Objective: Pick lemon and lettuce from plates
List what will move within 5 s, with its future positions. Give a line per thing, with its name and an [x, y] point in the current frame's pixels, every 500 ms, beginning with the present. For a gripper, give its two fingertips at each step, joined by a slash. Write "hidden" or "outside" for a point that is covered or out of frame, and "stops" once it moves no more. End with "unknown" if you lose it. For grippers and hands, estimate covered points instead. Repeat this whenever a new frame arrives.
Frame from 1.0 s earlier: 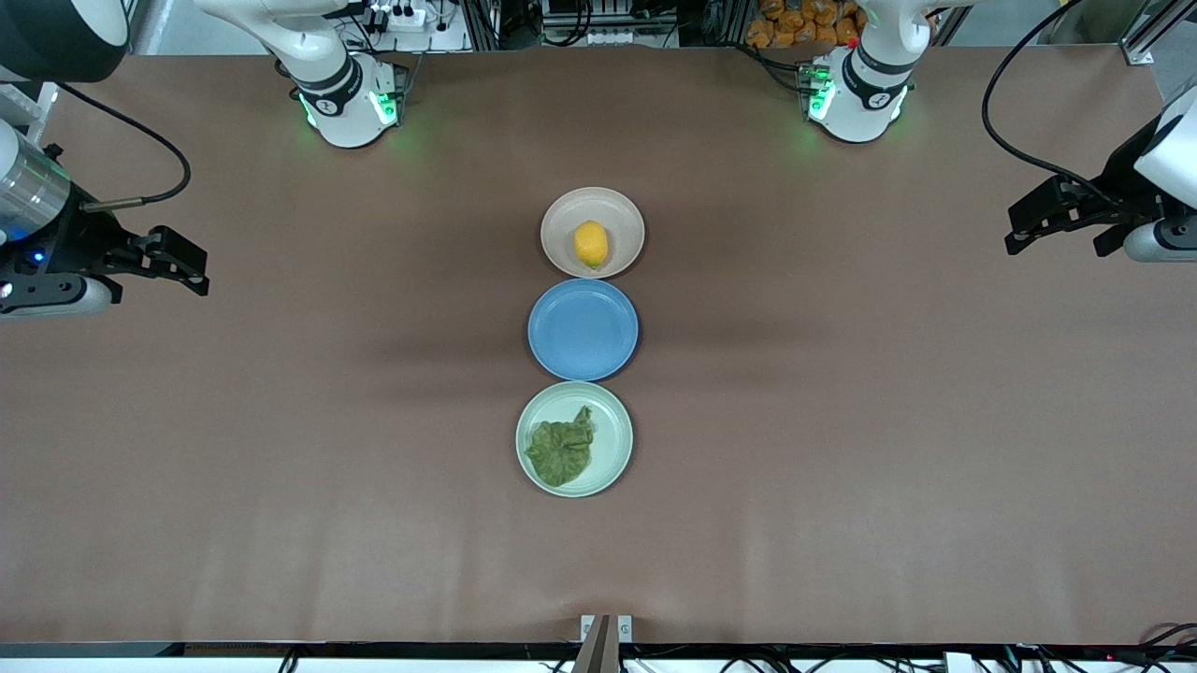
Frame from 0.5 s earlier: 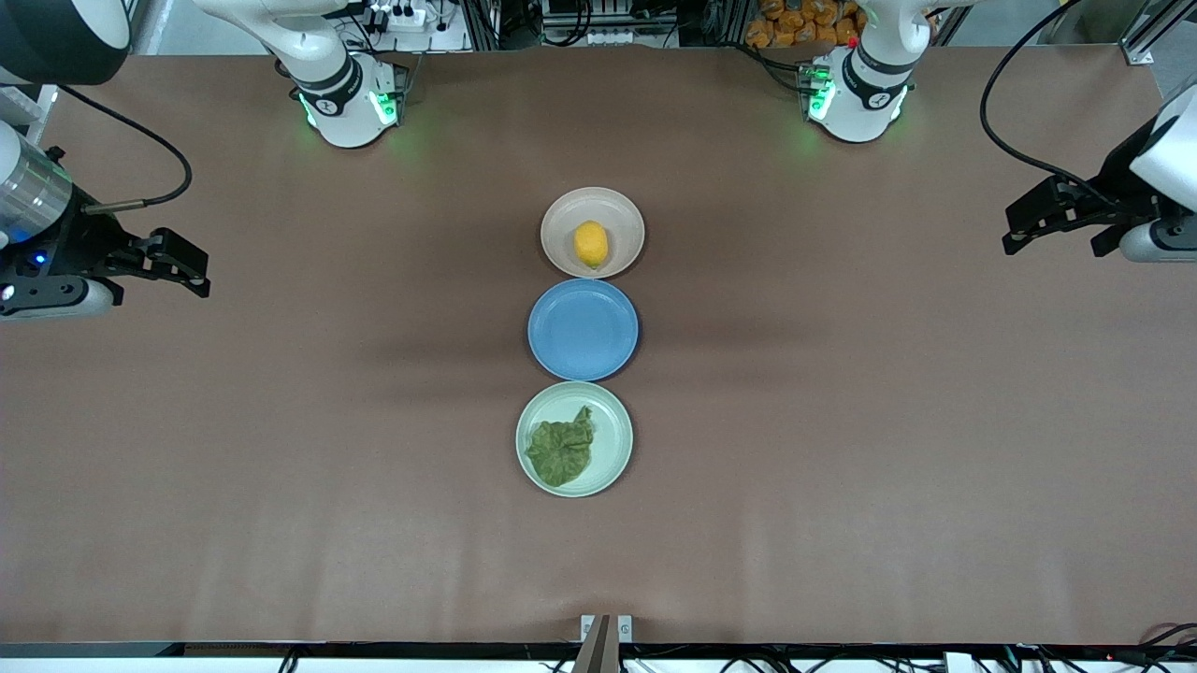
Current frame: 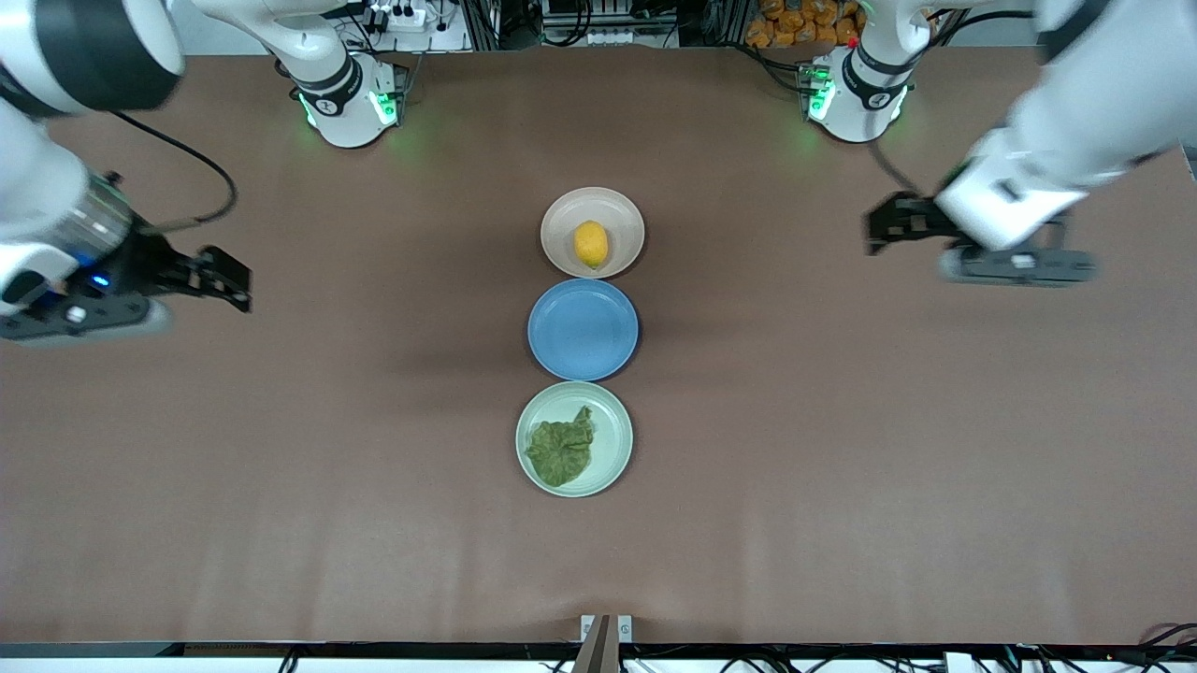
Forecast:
yellow lemon: [591, 243] [591, 243] [591, 243] [591, 243] [591, 243] [591, 243] [591, 243] [602, 246] [626, 253] [662, 266] [780, 321]
green lettuce leaf: [561, 447] [561, 447] [561, 447] [561, 447] [561, 447] [561, 447] [561, 447] [556, 450] [544, 458] [522, 464] [432, 452]
robot's left gripper: [871, 249]/[944, 253] [739, 240]/[807, 241] [631, 233]/[688, 225] [590, 237]/[640, 226] [571, 241]/[617, 229] [572, 247]/[616, 236] [569, 246]/[611, 236] [577, 248]/[607, 242] [593, 264]/[622, 255] [632, 266]/[665, 255] [748, 320]/[786, 313]
robot's right gripper: [172, 318]/[248, 307] [343, 380]/[408, 380] [468, 432]/[521, 445] [520, 435]/[568, 449] [529, 430]/[577, 444] [529, 431]/[576, 444] [533, 432]/[578, 445] [543, 435]/[572, 443] [554, 441]/[559, 443] [527, 447]/[528, 447] [443, 434]/[444, 434]

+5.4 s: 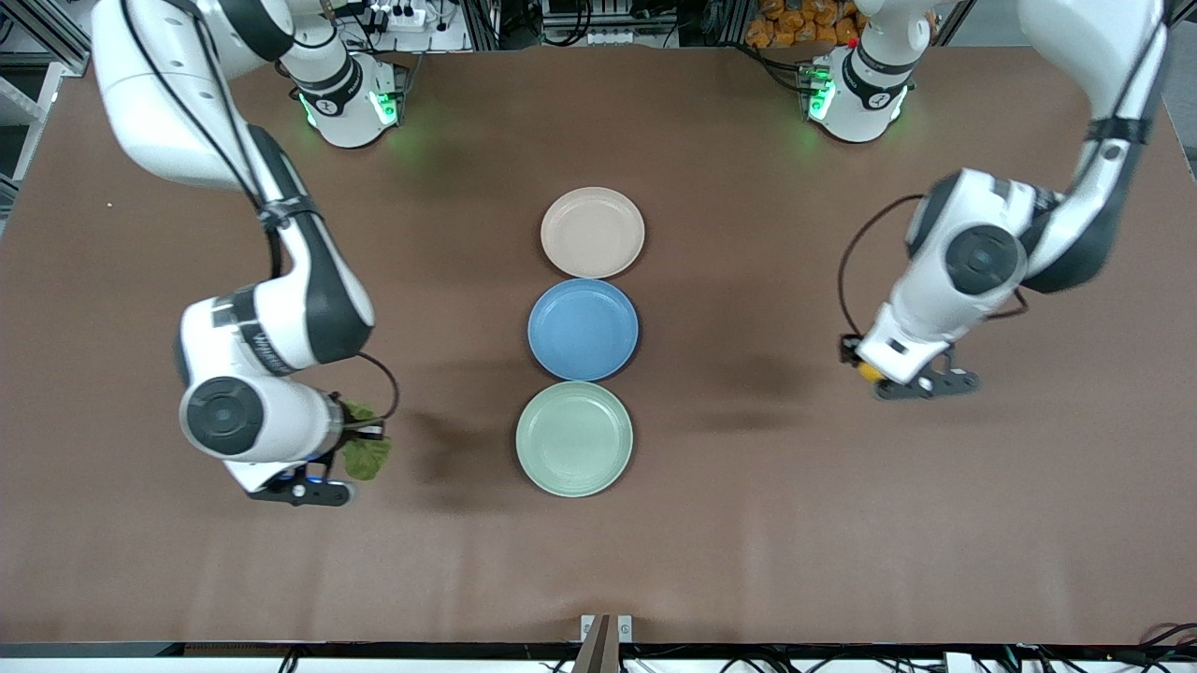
yellow lemon: [875, 365] [894, 387] [902, 407] [888, 417] stops
green lettuce leaf: [359, 443] [342, 439] [329, 436] stops
robot's left gripper: [852, 361]/[890, 358] [886, 395]/[922, 393] [876, 410]/[909, 409] [868, 423]/[905, 423] [905, 446]/[962, 445] [958, 414]/[1024, 410] [1013, 346]/[1088, 344] [1029, 290]/[1107, 287] [1034, 270]/[1113, 267] [1032, 251]/[1113, 249] [1030, 249]/[1110, 247]
robot's right gripper: [358, 428]/[359, 428] [311, 409]/[317, 409] [307, 399]/[319, 399] [251, 407]/[304, 405] [162, 408]/[229, 402] [106, 381]/[187, 374] [88, 359]/[176, 352] [89, 345]/[175, 339] [123, 313]/[201, 306] [126, 297]/[200, 293] [132, 289]/[205, 286]

